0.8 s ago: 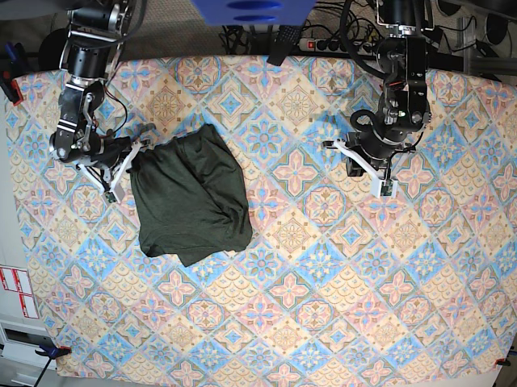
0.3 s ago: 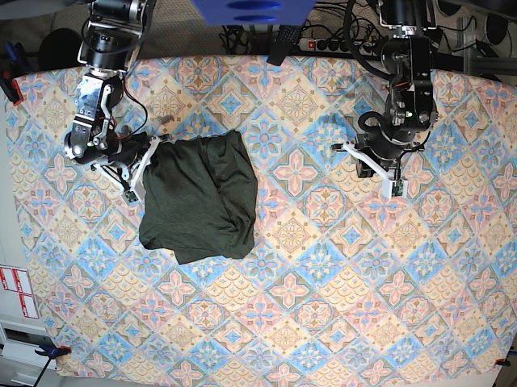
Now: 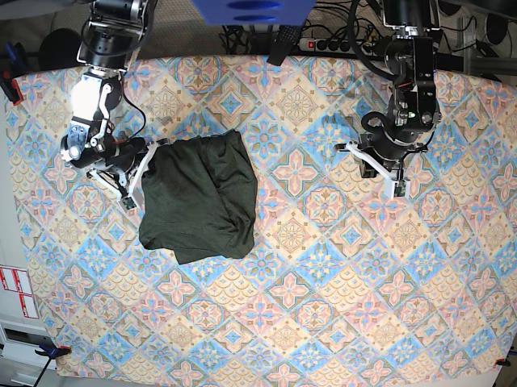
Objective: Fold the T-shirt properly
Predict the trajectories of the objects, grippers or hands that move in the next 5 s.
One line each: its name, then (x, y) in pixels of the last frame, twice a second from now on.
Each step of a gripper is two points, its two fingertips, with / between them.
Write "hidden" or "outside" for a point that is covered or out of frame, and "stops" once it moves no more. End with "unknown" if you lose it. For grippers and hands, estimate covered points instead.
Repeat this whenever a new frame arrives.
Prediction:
robot's left gripper: (360, 169)/(359, 169) (359, 167)/(358, 167) (345, 154)/(344, 154) (336, 152)/(335, 152) (372, 139)/(371, 139) (407, 101)/(406, 101) (420, 49)/(419, 49) (411, 16)/(410, 16) outside outside (358, 8)/(358, 8)
robot's right gripper: (150, 162)/(148, 162) (166, 157)/(164, 158) (196, 168)/(194, 169) (189, 197)/(187, 198) (137, 148)/(135, 149) (98, 71)/(96, 72) (93, 4)/(91, 5) outside outside outside outside

